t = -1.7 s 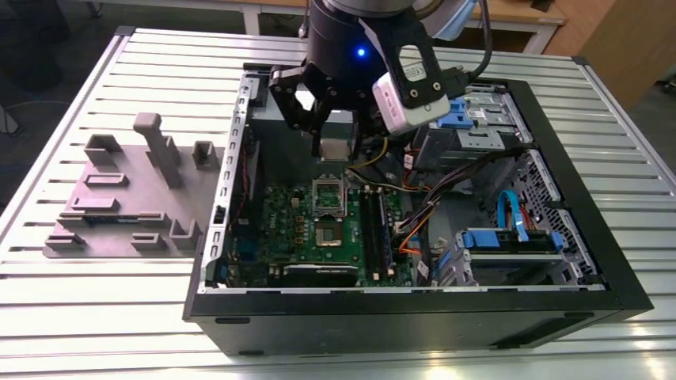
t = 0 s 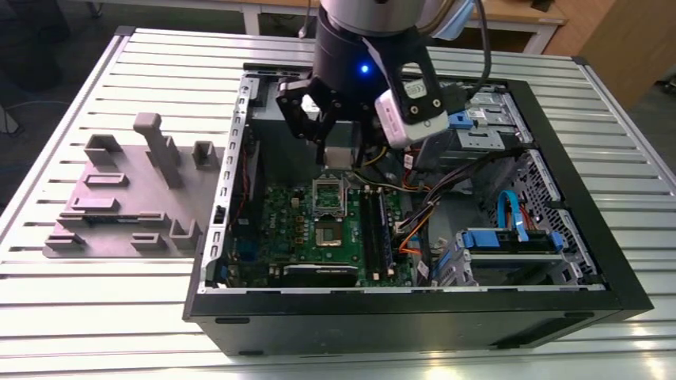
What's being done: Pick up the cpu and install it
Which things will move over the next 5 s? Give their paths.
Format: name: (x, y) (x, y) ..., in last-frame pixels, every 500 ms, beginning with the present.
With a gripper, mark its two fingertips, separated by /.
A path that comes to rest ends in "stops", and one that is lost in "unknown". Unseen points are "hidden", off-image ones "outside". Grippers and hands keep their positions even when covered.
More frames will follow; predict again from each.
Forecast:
square silver CPU: (338, 157) (340, 163) (342, 168) (343, 172) (343, 178) (342, 185) (342, 190) (342, 191) stops
gripper: (357, 165)/(325, 163) (359, 170)/(327, 168) (361, 175)/(330, 173) (362, 179)/(331, 178) (362, 185)/(332, 183) (362, 193)/(332, 191) (361, 196)/(332, 195) (361, 197)/(332, 196) stops

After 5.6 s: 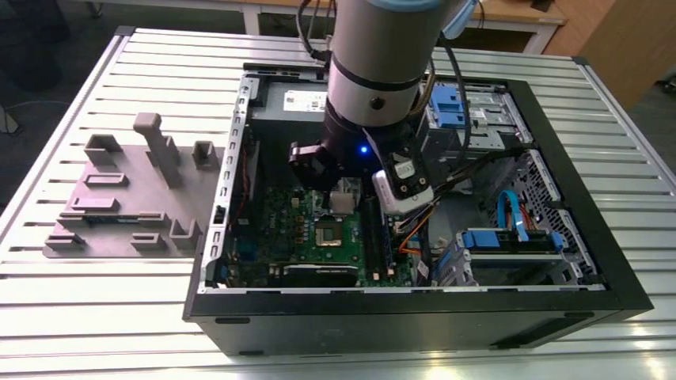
square silver CPU: (341, 203) (341, 206) (340, 210) (339, 214) (338, 219) (336, 223) (334, 227) stops
gripper: (360, 208)/(332, 206) (360, 211)/(332, 210) (359, 215)/(332, 213) (358, 218)/(331, 217) (357, 222)/(331, 220) (356, 230)/(330, 228) (352, 233)/(326, 232) stops

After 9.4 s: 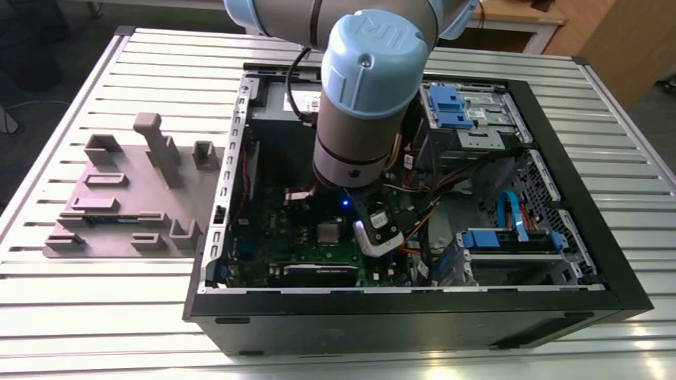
gripper: (350, 238)/(320, 237) (350, 238)/(320, 238) (350, 237)/(320, 236) (350, 237)/(320, 236) (350, 236)/(320, 236) (351, 235)/(320, 234) (350, 233)/(321, 232) (343, 232)/(328, 232) (337, 232)/(334, 232) stops

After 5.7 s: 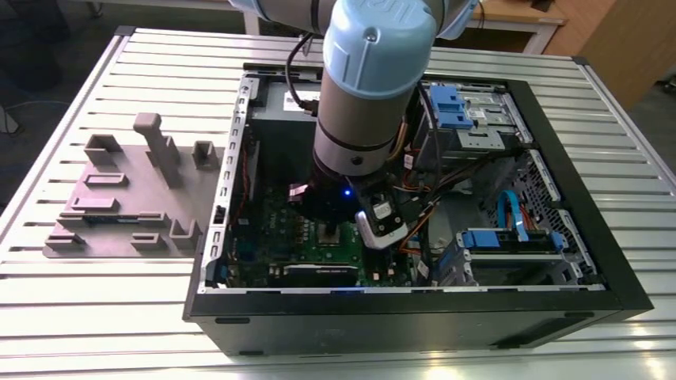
gripper: (335, 232)/(335, 232) (336, 230)/(335, 230) (336, 226)/(336, 226) (337, 222)/(337, 222) (344, 222)/(343, 222) (344, 222)/(343, 222) (343, 222)/(343, 222) (343, 222)/(342, 222) (342, 222)/(342, 222) (345, 220)/(345, 220) (348, 218)/(348, 218)

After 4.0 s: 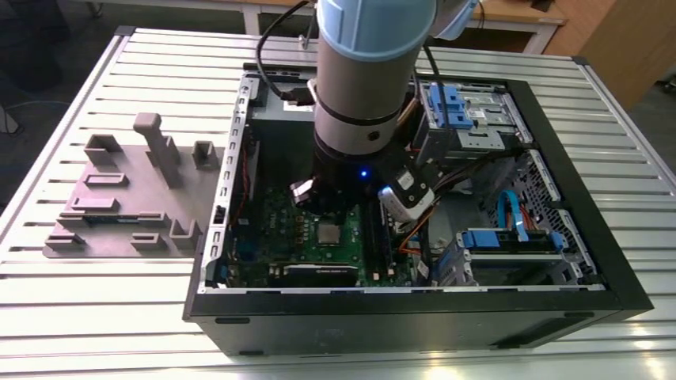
gripper: (342, 222)/(342, 222) (345, 220)/(345, 220) (348, 218)/(348, 218) (349, 213)/(348, 213) (348, 214)/(347, 214) (351, 211)/(351, 211) (354, 207)/(354, 207) (355, 204)/(354, 204) stops

